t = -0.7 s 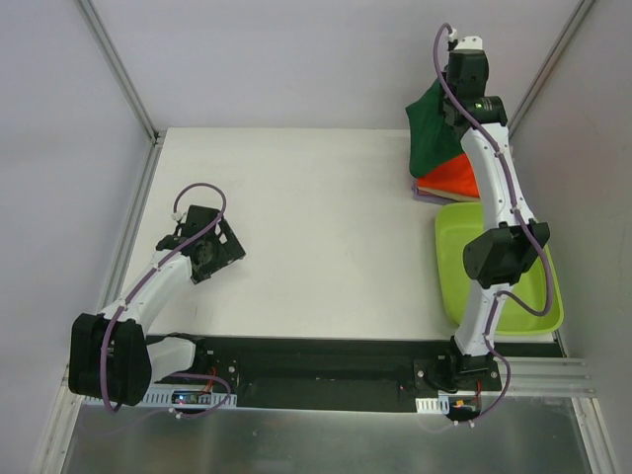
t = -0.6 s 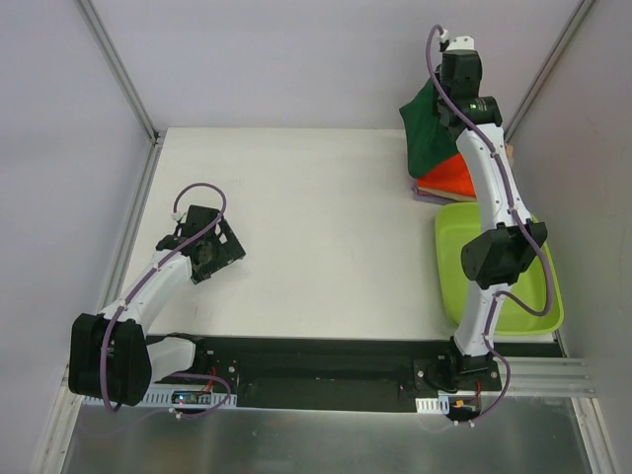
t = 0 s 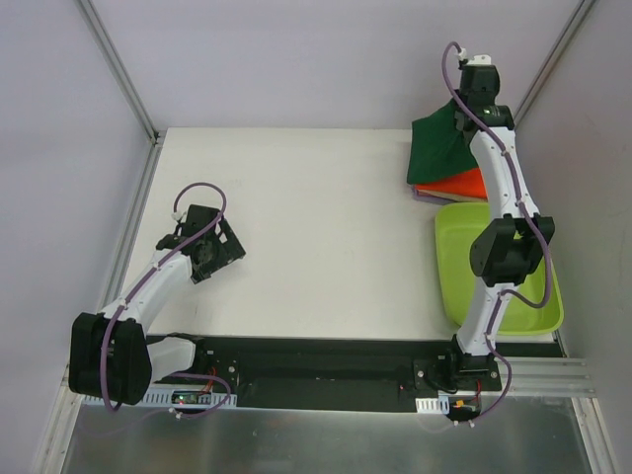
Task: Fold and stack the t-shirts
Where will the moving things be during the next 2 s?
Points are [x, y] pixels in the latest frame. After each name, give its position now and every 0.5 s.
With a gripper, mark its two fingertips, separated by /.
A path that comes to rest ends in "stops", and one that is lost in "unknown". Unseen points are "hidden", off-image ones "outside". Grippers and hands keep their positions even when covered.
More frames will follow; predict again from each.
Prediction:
dark green t-shirt: [444, 144] [454, 150] [462, 159] stops
robot's left gripper: [210, 273]/[240, 255] [210, 271]/[240, 254] [210, 268]/[240, 250] [208, 255]/[237, 237] [214, 272]/[241, 256]
robot's right gripper: [474, 121]/[474, 121] [494, 137]/[495, 137] [484, 140]/[519, 142] [464, 157]/[500, 167] [446, 242]/[476, 256]

